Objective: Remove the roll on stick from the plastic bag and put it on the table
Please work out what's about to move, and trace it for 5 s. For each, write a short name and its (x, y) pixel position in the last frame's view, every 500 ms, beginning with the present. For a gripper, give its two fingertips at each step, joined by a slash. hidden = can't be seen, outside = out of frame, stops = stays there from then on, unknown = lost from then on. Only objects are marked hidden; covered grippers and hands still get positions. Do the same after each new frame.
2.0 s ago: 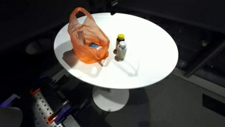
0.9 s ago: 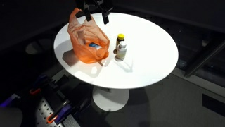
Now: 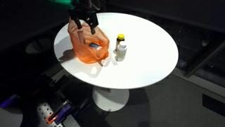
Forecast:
gripper: (93, 34)/(81, 29) (89, 36)/(77, 31) (90, 34)/(79, 29) (91, 32)/(79, 28) (90, 34)/(78, 29) (89, 36)/(77, 31) (88, 38)/(77, 33) (89, 37)/(77, 32) (89, 35)/(79, 31) (89, 35)/(79, 31) (86, 35)/(80, 33)

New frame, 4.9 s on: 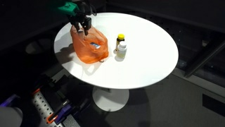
white roll-on stick: (83, 42) (83, 38) (80, 28) (93, 28) (107, 33) (116, 44) (121, 51) (120, 54) stops
gripper: (87, 35)/(79, 32) (85, 33)/(81, 31) (83, 22)/(78, 20) (95, 19)/(90, 17) (111, 26)/(106, 23) (121, 39)/(116, 35) (125, 47)/(120, 44) (124, 51)/(120, 48) (124, 51)/(120, 47) (127, 44)/(117, 37) (118, 31)/(104, 23)

